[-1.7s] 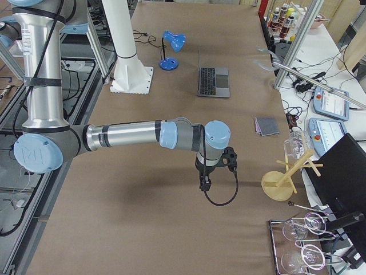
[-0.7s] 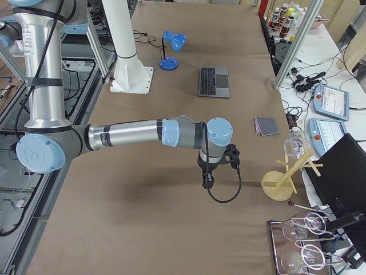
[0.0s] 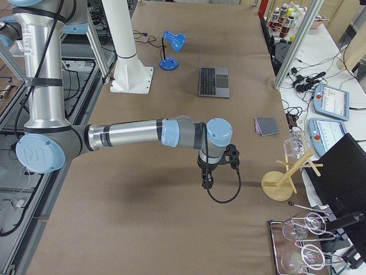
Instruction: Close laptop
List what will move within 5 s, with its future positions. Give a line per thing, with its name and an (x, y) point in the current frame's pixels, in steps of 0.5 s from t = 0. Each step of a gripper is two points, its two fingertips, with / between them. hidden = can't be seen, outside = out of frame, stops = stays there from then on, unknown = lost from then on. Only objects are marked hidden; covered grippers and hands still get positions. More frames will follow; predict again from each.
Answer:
robot's left gripper: outside outside (219, 3)/(219, 8) (211, 22)/(213, 26) (202, 35)/(202, 36) (193, 41)/(193, 41) (188, 46)/(188, 46) (187, 51)/(187, 51) (187, 54)/(187, 54) (194, 56)/(194, 56) (206, 58)/(206, 58)
robot's right gripper: (201, 164)/(205, 184) (214, 153)/(217, 172) (225, 124)/(229, 141) (217, 93)/(217, 108) (201, 89)/(201, 94) (185, 87)/(185, 87) (175, 80)/(175, 80) (177, 75)/(177, 75) (185, 72)/(185, 72) (193, 70)/(193, 70) (206, 72)/(206, 72)

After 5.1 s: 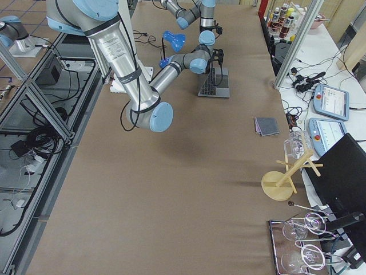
robot's left gripper: (208, 59)/(208, 59) (215, 65)/(215, 65) (217, 68)/(217, 68) (219, 72)/(219, 72) (219, 73)/(219, 73) (222, 67)/(222, 67) (221, 48)/(224, 52) (215, 26)/(217, 31) (210, 9)/(210, 14) (205, 3)/(205, 8) (204, 2)/(204, 6)
robot's right gripper: (209, 72)/(209, 72) (217, 77)/(217, 77) (222, 83)/(222, 83) (222, 85)/(222, 85) (223, 83)/(223, 83) (226, 79)/(226, 82) (233, 83)/(231, 95) (238, 118)/(240, 132) (238, 144)/(242, 160) (228, 165)/(233, 183) (217, 171)/(221, 190)

